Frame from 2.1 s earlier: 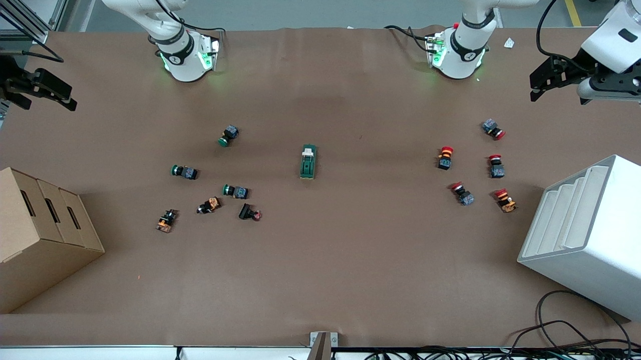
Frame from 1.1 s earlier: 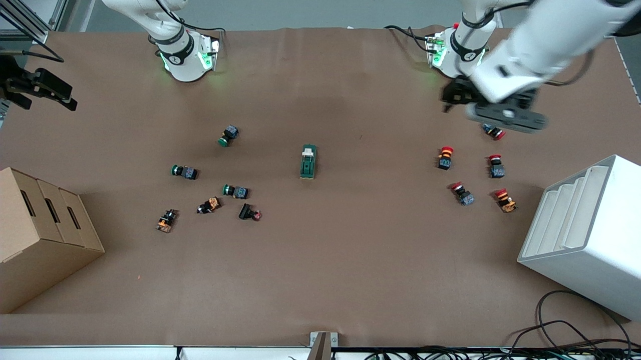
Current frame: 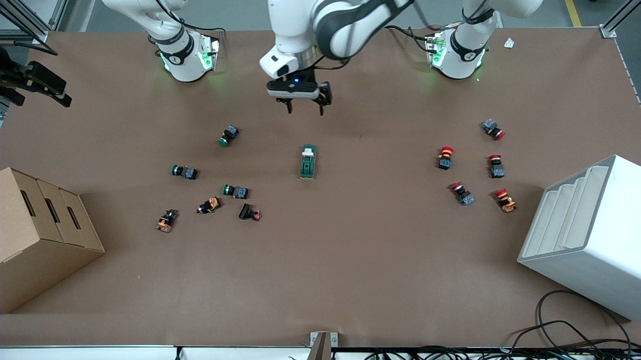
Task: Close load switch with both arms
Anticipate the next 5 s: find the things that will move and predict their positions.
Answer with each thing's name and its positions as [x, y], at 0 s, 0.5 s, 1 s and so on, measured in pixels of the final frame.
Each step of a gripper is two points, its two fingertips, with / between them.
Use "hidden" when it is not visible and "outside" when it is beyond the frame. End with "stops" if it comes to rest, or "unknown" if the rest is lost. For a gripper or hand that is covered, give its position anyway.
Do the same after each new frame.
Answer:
robot's left gripper: [291, 112]/[321, 114] [287, 129]/[312, 127] [293, 136]/[317, 136] [294, 140]/[319, 140] [297, 148]/[321, 149] [298, 151]/[322, 152] [296, 154]/[320, 155] stops
robot's right gripper: [25, 103]/[69, 104] [44, 125]/[84, 126] [91, 136]/[124, 143] [166, 134]/[194, 149] [238, 138]/[261, 155] [275, 154]/[294, 171] [291, 154]/[310, 169] [302, 150]/[321, 165] [304, 148]/[323, 162] [306, 151]/[324, 165] [304, 152]/[322, 168]

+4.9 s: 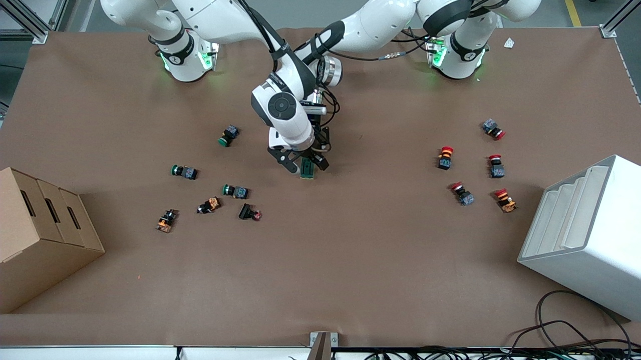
robot's left gripper: [296, 155]/[320, 157] [296, 155]/[320, 157] [296, 155]/[320, 157] [296, 155]/[320, 157] [296, 155]/[320, 157] [296, 155]/[320, 157] [295, 155]/[319, 157] [295, 155]/[319, 156] [288, 153]/[313, 150] [282, 153]/[311, 146] [321, 157]/[355, 145]
robot's right gripper: [304, 152]/[322, 167] [302, 161]/[320, 178] [305, 163]/[323, 180] [307, 165]/[324, 181] [308, 174]/[325, 190] [308, 175]/[325, 192] [296, 185]/[314, 201] [246, 187]/[270, 201] [153, 192]/[183, 199] [81, 178]/[116, 181] [65, 178]/[101, 181]

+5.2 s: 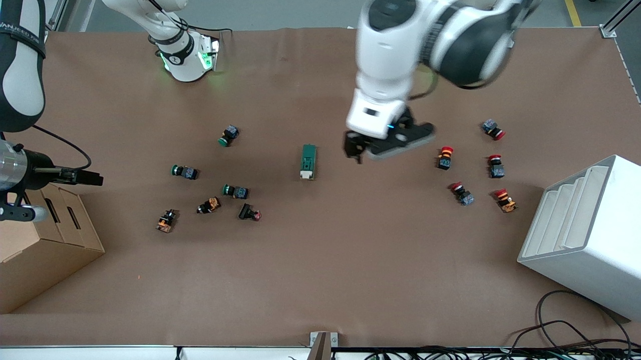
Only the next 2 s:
robot's left gripper: [360, 161]/[395, 149] [451, 154]/[493, 149] [521, 127]/[565, 128] [516, 105]/[559, 106] [520, 101]/[563, 102]
robot's right gripper: [65, 177]/[101, 181] [57, 158]/[95, 161] [48, 125]/[86, 128] [34, 107]/[75, 110] [31, 108]/[73, 109]

